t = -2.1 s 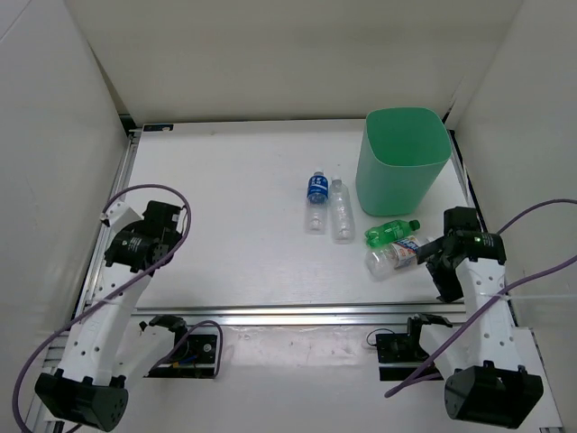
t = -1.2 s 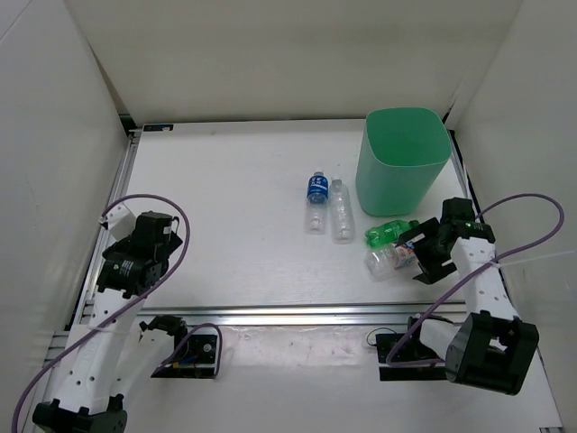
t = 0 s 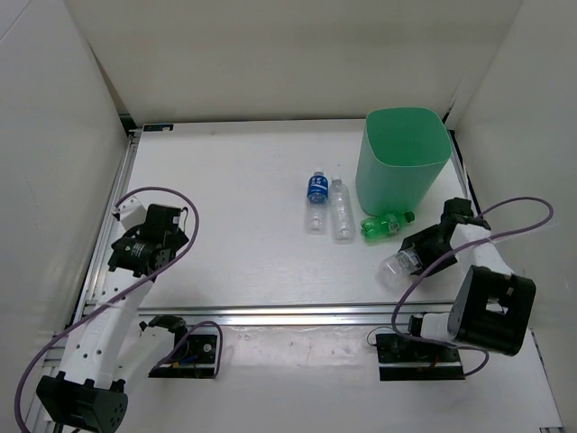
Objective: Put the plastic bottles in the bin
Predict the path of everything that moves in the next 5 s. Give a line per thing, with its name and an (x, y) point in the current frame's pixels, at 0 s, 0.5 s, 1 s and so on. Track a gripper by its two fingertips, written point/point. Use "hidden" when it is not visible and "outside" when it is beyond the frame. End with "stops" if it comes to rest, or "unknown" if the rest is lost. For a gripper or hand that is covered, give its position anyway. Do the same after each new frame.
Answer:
clear bottle with white and orange label: (408, 261) (441, 171) (419, 127) hidden hidden hidden hidden hidden hidden hidden hidden
green plastic bottle: (386, 226) (387, 227) (386, 226) (386, 227) (387, 227) (386, 226) (388, 227) (402, 228) (423, 195) (404, 159) hidden
robot's left gripper: (143, 261)/(172, 238) (147, 260)/(175, 240) (151, 260)/(179, 240) (151, 262)/(179, 241) (151, 262)/(179, 242) (155, 264)/(183, 245) (157, 265)/(185, 246) (158, 264)/(186, 246) (161, 263)/(190, 245) (185, 228)/(213, 211) (272, 194)/(300, 188)
robot's right gripper: (401, 252)/(412, 272) (437, 171)/(447, 195) (420, 88)/(440, 114) (449, 140)/(466, 173) (403, 230)/(412, 261) (383, 221)/(396, 248) (378, 212)/(390, 238) (389, 232)/(397, 246) (431, 162)/(441, 179) (408, 114)/(427, 142) (419, 140)/(439, 169)

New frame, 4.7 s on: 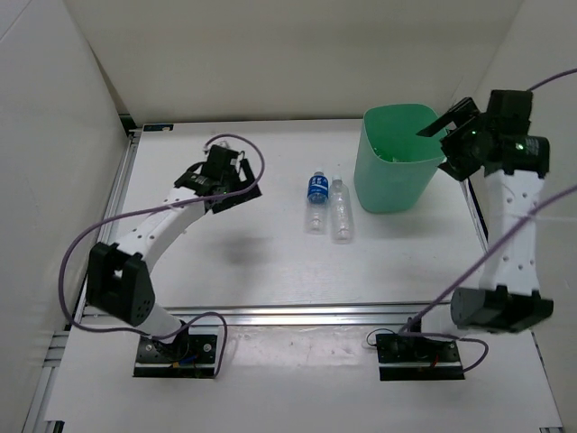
clear bottle with blue label: (316, 202) (316, 202) (316, 202) (302, 125) (306, 41) (360, 58) (396, 93) (399, 153) stops
robot's left gripper: (230, 204)/(259, 193) (293, 192)/(319, 189) (302, 203)/(327, 202) (295, 197)/(308, 195) (305, 63)/(319, 62) (361, 83)/(373, 82) (387, 112)/(405, 112) (313, 119)/(338, 113) (298, 203)/(319, 195) (315, 197)/(335, 190) (327, 207)/(347, 199)
robot's right gripper: (419, 133)/(438, 163) (407, 164)/(426, 192) (410, 164)/(430, 192) (412, 165)/(433, 192) (419, 169)/(441, 197) (433, 171)/(456, 200) (446, 178)/(475, 205) (437, 189)/(466, 216) (429, 193)/(457, 219) (432, 196)/(461, 222) (439, 202)/(469, 229)

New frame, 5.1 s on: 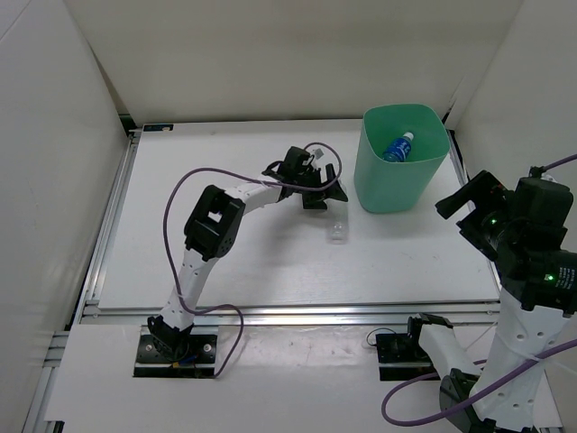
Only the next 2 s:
clear unlabeled bottle: (337, 210) (332, 209) (306, 66) (362, 91) (384, 111)
robot's left gripper: (327, 207)/(347, 199) (330, 209)/(342, 204) (295, 73)/(305, 66) (354, 91)/(362, 84) (375, 110)/(391, 103)
robot's right gripper: (439, 202)/(469, 230) (444, 204)/(474, 232) (434, 211)/(464, 237) (427, 207)/(457, 233) (424, 206)/(452, 231)

